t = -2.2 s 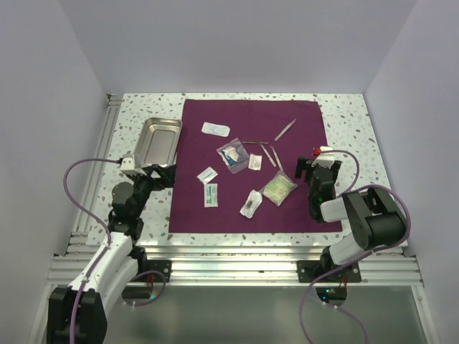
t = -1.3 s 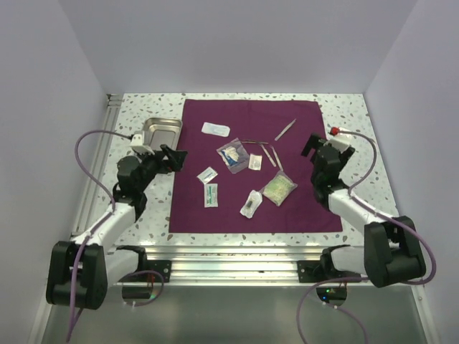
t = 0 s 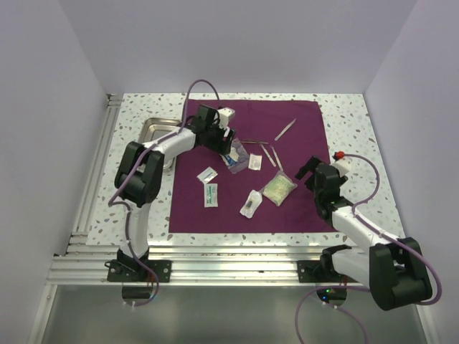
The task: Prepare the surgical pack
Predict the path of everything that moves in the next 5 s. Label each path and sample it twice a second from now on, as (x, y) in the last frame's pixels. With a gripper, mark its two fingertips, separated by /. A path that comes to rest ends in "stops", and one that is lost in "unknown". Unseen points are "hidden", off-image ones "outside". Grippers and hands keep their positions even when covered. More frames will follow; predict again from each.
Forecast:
clear bag with blue and white contents: (233, 156) (237, 156) (236, 153) (185, 142) (158, 149) (154, 153) (155, 154) hidden hidden hidden hidden
robot's left gripper: (216, 143)/(230, 151) (224, 152)/(227, 154) (220, 151)/(220, 151) (170, 141)/(170, 141) (149, 157)/(149, 157) (139, 158)/(150, 155) (165, 130)/(188, 133) (191, 116)/(211, 126) (211, 122)/(222, 139) (219, 117)/(228, 134) (215, 120)/(225, 133)

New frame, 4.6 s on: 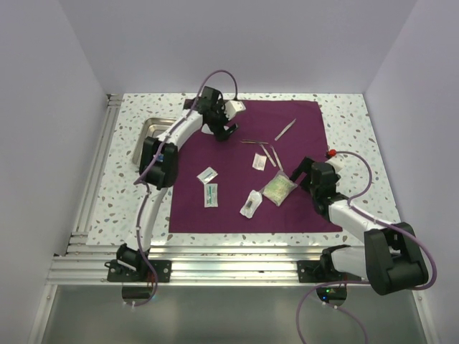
long flat white pouch: (215, 129) (213, 128) (213, 129) (214, 132) (194, 130) (169, 141) (164, 151) (165, 156) hidden (165, 156) (165, 156)
robot's left gripper: (219, 121)/(228, 137) (213, 120)/(224, 132) (215, 126)/(223, 133) (219, 132)/(220, 132) (200, 123)/(201, 123) (163, 143)/(165, 143) (151, 141)/(173, 140) (156, 143)/(179, 142) (190, 162)/(211, 167) (196, 171)/(216, 179) (202, 170)/(216, 176)

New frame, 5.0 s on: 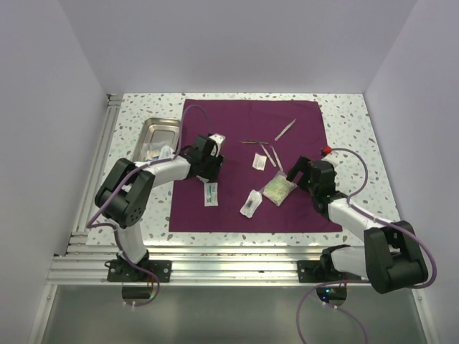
small white sachet with blue print: (207, 175) (207, 173) (199, 168) (172, 142) (166, 140) stops
robot's left gripper: (202, 170)/(216, 175) (205, 170)/(214, 173) (196, 164)/(206, 166) (172, 141)/(181, 141) (155, 133)/(171, 131) (155, 139)/(177, 137) (152, 145)/(176, 139) (178, 182)/(200, 179) (195, 196)/(217, 196) (201, 194)/(222, 194) (206, 193)/(218, 194)

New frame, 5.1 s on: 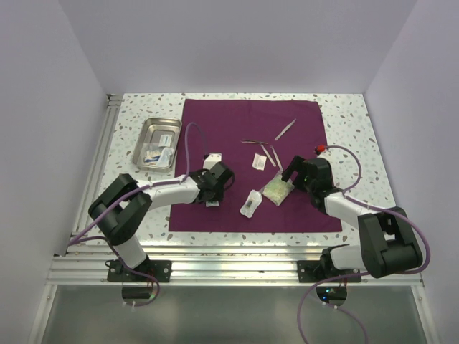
white packet with green stripe: (212, 195) (209, 196) (192, 177) (171, 154) (158, 141) (159, 144) (159, 144) (159, 144) (159, 144) hidden hidden
crinkled white pouch with dark item: (251, 204) (251, 204) (251, 204) (251, 204) (251, 204) (251, 204) (251, 204) (251, 203) (250, 203) (228, 181) (197, 151)
robot's left gripper: (207, 193)/(217, 194) (205, 194)/(213, 194) (186, 167)/(194, 166) (156, 134)/(164, 131) (148, 142)/(164, 136) (164, 137)/(187, 134) (220, 160)/(238, 169) (244, 188)/(260, 202) (249, 202)/(253, 205) (245, 196)/(247, 197) (193, 147)/(195, 147)

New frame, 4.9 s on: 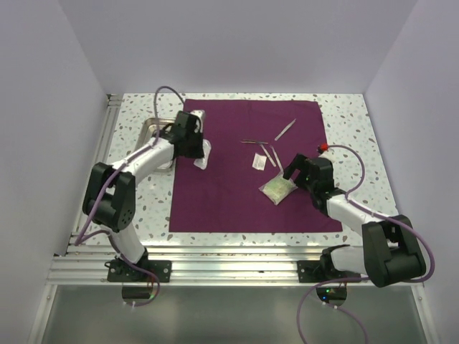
crinkled white pouch with dark item: (202, 154) (159, 131) (160, 136) stops
small white sachet with pink print: (260, 162) (260, 162) (260, 162) (260, 162) (260, 162) (260, 162) (260, 162) (260, 162) (258, 162) (249, 159) (223, 151)
robot's left gripper: (202, 154)/(203, 155) (160, 131)/(161, 131) (150, 138)/(164, 135) (177, 135)/(199, 135) (227, 148)/(248, 153) (255, 153)/(275, 159) (254, 156)/(273, 161) (253, 159)/(269, 164) (255, 159)/(266, 162) (251, 161)/(262, 164) (214, 144)/(226, 145)

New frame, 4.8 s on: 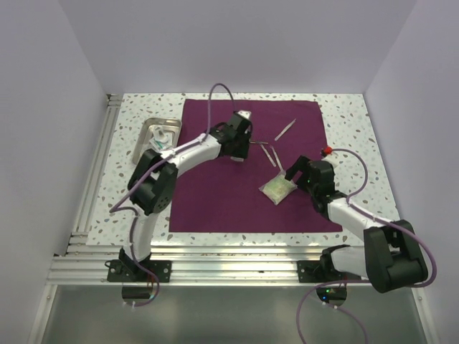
small white sachet with pink print: (238, 154) (190, 146) (161, 140) (162, 139) (162, 139) (162, 139) (162, 139) (162, 139) (162, 139) (162, 139) hidden
clear bag with yellow-green contents: (278, 188) (278, 188) (278, 188) (278, 188) (278, 188) (278, 188) (278, 188) (261, 175) (202, 139) (152, 133) (156, 145)
robot's left gripper: (233, 151)/(245, 153) (163, 137)/(175, 134) (149, 142)/(170, 137) (192, 140)/(215, 144) (250, 168)/(268, 183) (271, 177)/(287, 194) (271, 182)/(283, 195) (262, 177)/(272, 185) (192, 135)/(204, 135) (142, 131)/(154, 128) (141, 136)/(163, 131)
robot's right gripper: (288, 170)/(306, 181) (288, 171)/(306, 181) (287, 171)/(306, 181) (290, 169)/(309, 180) (313, 172)/(327, 190) (317, 174)/(330, 193) (317, 174)/(331, 193) (317, 174)/(331, 193) (315, 173)/(329, 192) (313, 171)/(328, 190) (298, 172)/(316, 185)

